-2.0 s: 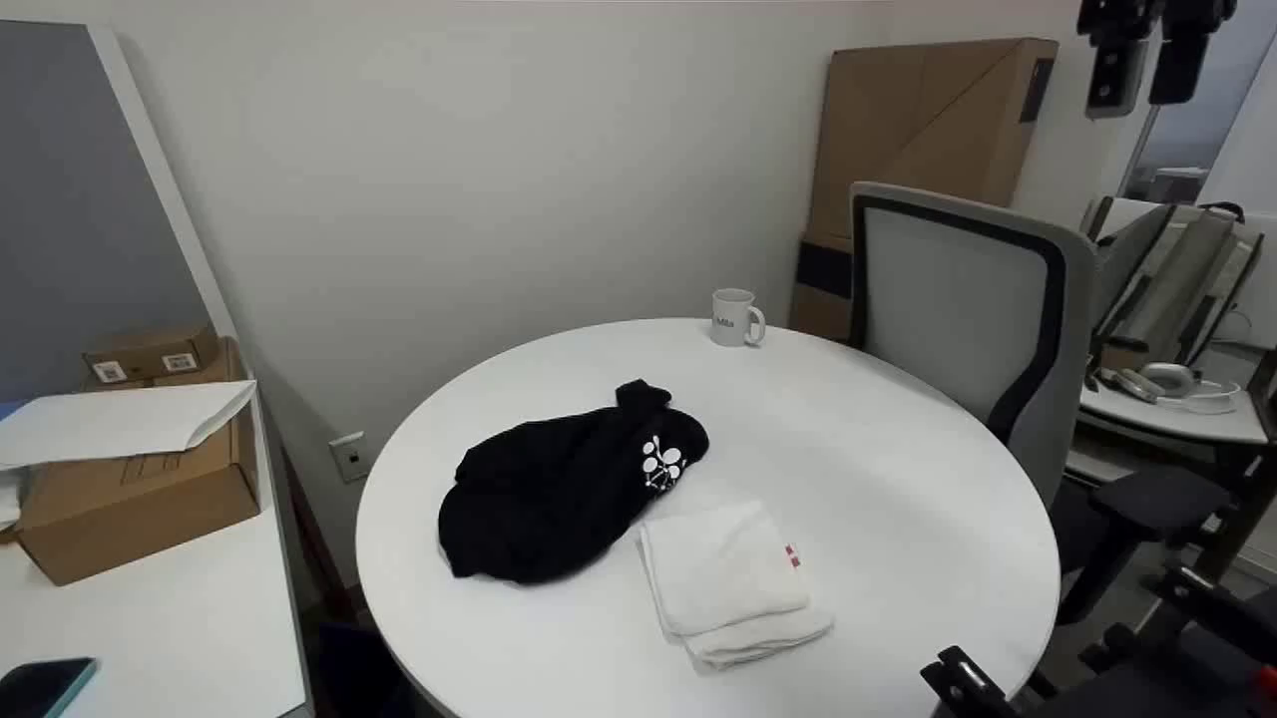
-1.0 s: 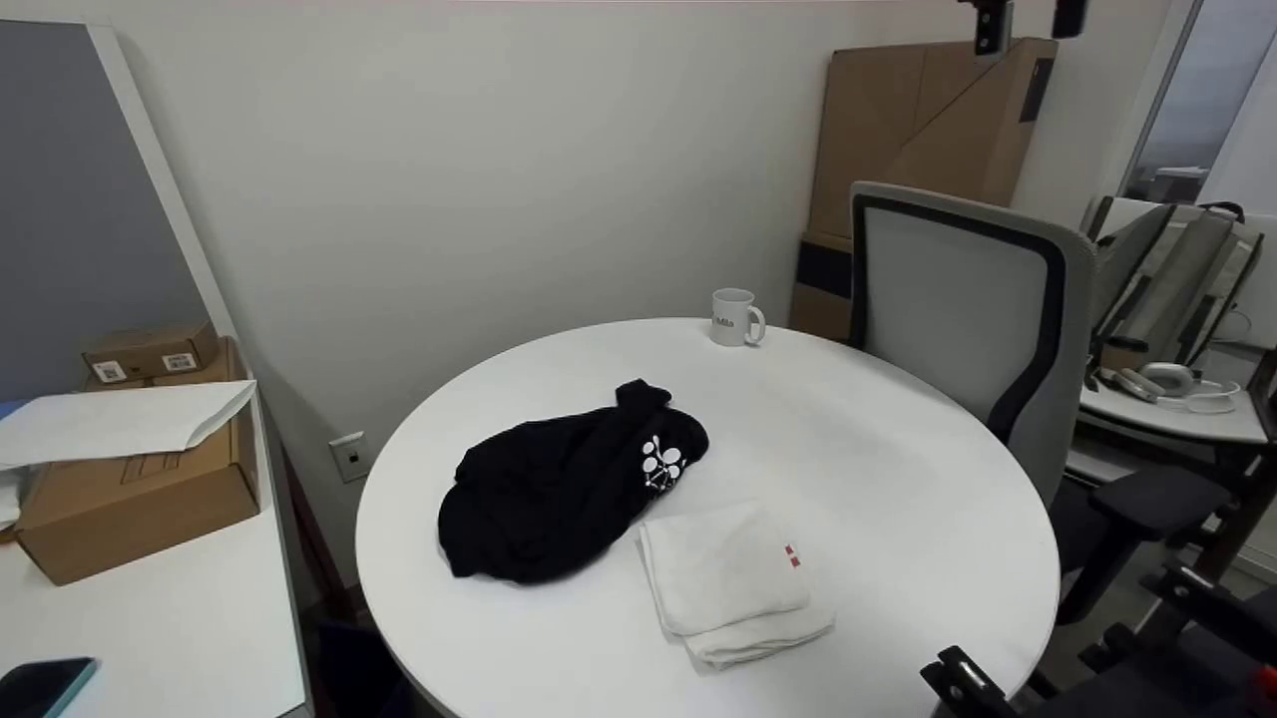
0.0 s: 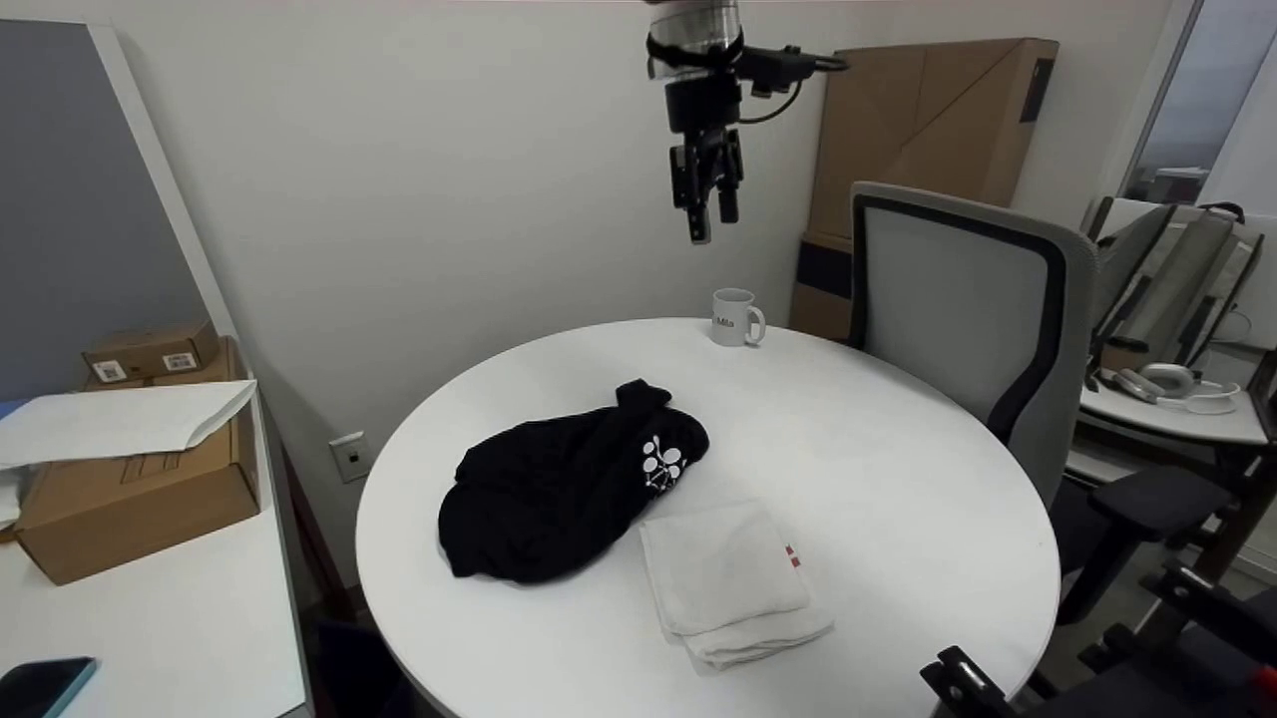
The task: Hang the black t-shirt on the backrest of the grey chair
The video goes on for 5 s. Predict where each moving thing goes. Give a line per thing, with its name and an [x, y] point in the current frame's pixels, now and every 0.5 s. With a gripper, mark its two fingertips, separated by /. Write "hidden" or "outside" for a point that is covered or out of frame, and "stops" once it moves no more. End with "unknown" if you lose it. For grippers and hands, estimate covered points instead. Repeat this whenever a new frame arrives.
black t-shirt: [567, 485] [567, 485] [567, 485] [567, 485] [567, 485] [567, 485] [567, 485] [583, 465] [640, 393] [714, 297] [788, 201]
gripper: [731, 222]/[704, 244] [711, 270]/[685, 297] [708, 322]/[670, 335] [675, 349]/[629, 348] [673, 402]/[624, 395] [671, 426]/[624, 418] [655, 430]/[638, 427] [663, 404]/[662, 403] [695, 279]/[694, 278] [735, 148]/[733, 148] outside

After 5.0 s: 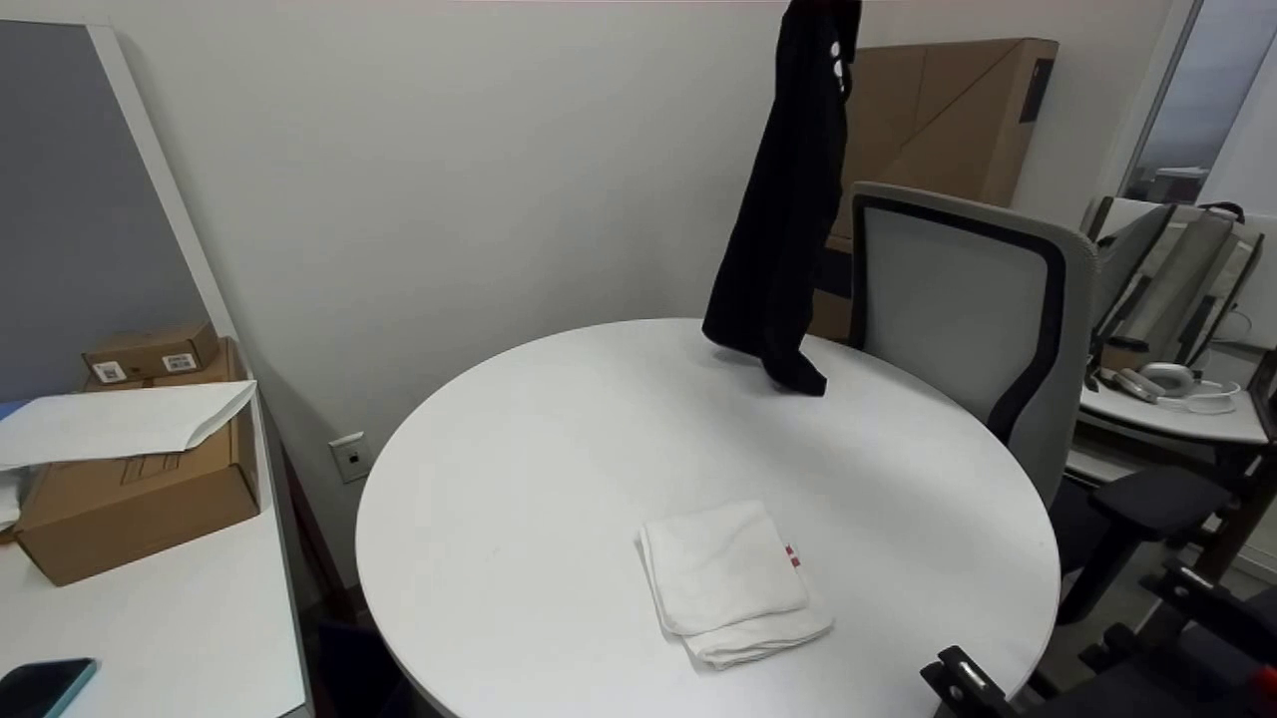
black t-shirt: [788, 201] [877, 176] [986, 182] [1034, 193] [1038, 201] [1039, 197] [1028, 209] [989, 262] [982, 275] stops
gripper: outside outside outside outside [1234, 2]/[1231, 1] outside [1239, 5]/[1230, 7] outside/[1141, 16] [1045, 3]/[977, 16] [877, 55]/[818, 55] [777, 166]/[717, 167]

